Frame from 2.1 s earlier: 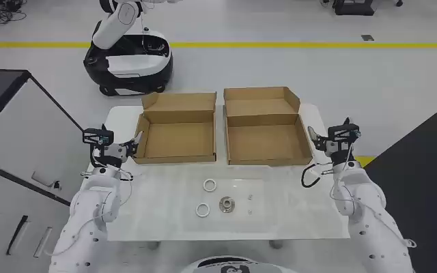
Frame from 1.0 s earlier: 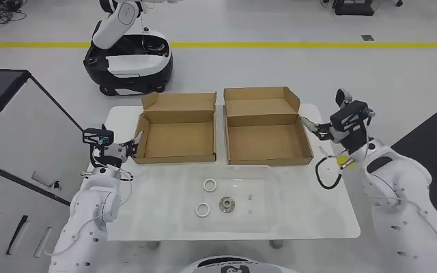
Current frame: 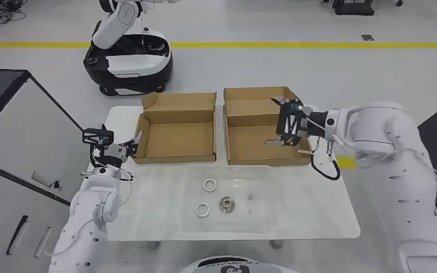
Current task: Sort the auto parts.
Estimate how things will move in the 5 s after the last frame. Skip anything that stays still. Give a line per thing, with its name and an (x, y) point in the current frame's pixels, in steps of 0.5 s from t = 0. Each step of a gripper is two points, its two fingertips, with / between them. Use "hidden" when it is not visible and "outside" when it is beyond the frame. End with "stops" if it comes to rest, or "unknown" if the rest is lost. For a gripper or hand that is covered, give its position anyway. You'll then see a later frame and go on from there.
robot's right gripper: (264, 146)/(274, 96) (267, 157)/(265, 107) (258, 173)/(244, 124) (262, 197)/(240, 152) (265, 204)/(236, 161) (259, 210)/(230, 170) (266, 211)/(239, 172) (267, 212)/(242, 174) (265, 212)/(242, 175) (264, 213)/(242, 176) (261, 209)/(246, 183)

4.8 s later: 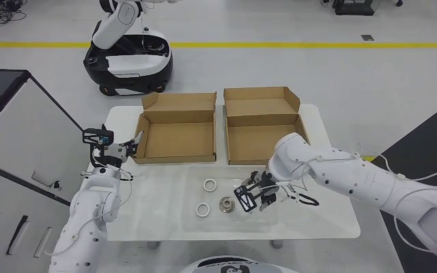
robot's right gripper: (263, 212)/(244, 180) (260, 206)/(248, 184) (258, 205)/(247, 186) (258, 205)/(247, 186) (256, 204)/(247, 186) (255, 203)/(246, 187) (255, 202)/(247, 188) (251, 195)/(251, 195) (248, 191)/(248, 190) (250, 183)/(250, 183) (251, 166)/(251, 166)

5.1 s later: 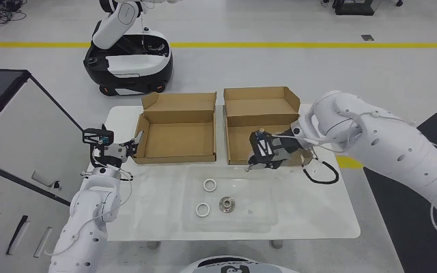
small silver bolt: (247, 169) (244, 163) (238, 156) (228, 147) (238, 144) (270, 132) (297, 128) (302, 128) stops
robot's right gripper: (249, 165)/(249, 164) (244, 163)/(244, 163) (241, 153)/(241, 152) (229, 145)/(229, 145) (240, 136)/(240, 136) (267, 129)/(266, 128) (298, 128)/(297, 127) stops

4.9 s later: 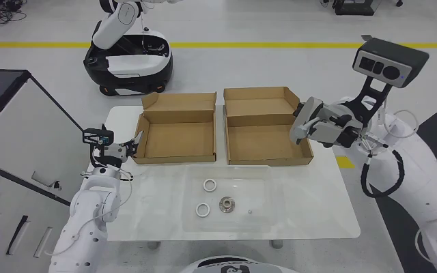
small silver bolt: (302, 128) (302, 128) (300, 129) (298, 130) (292, 130) (307, 129) (307, 119) (290, 106) (285, 108) (280, 111) (280, 119)
robot's right gripper: (297, 127)/(296, 126) (297, 127)/(296, 126) (299, 128)/(298, 128) (326, 133)/(325, 132) (287, 132)/(286, 131) (309, 133)/(308, 132) (284, 105)/(284, 105) (302, 114)/(302, 114) (295, 89)/(295, 89) (284, 113)/(285, 113) (283, 122)/(283, 122)

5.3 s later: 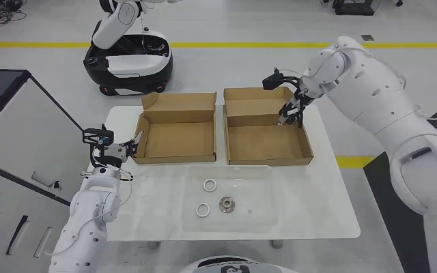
small silver bolt: (279, 124) (287, 133) (283, 139) (278, 136) (277, 137) (277, 137) (277, 137) (277, 137) hidden hidden hidden
robot's right gripper: (283, 122)/(283, 122) (290, 130)/(290, 130) (287, 139)/(287, 139) (280, 134)/(280, 134) (280, 137)/(280, 137) (271, 140)/(289, 133) (261, 133)/(290, 116) (260, 137)/(283, 111) (267, 151)/(279, 117) (270, 166)/(274, 129) (261, 186)/(261, 146)

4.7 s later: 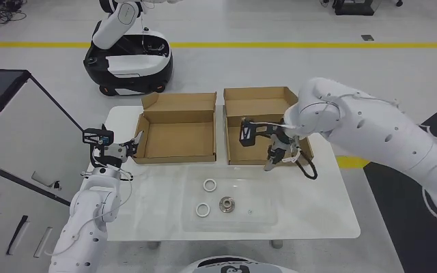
robot's right gripper: (266, 173)/(268, 134) (259, 195)/(257, 154) (260, 209)/(259, 169) (260, 211)/(260, 171) (261, 213)/(261, 173) (255, 213)/(256, 172) (254, 219)/(252, 179) (252, 217)/(252, 193) (252, 220)/(252, 199) stops

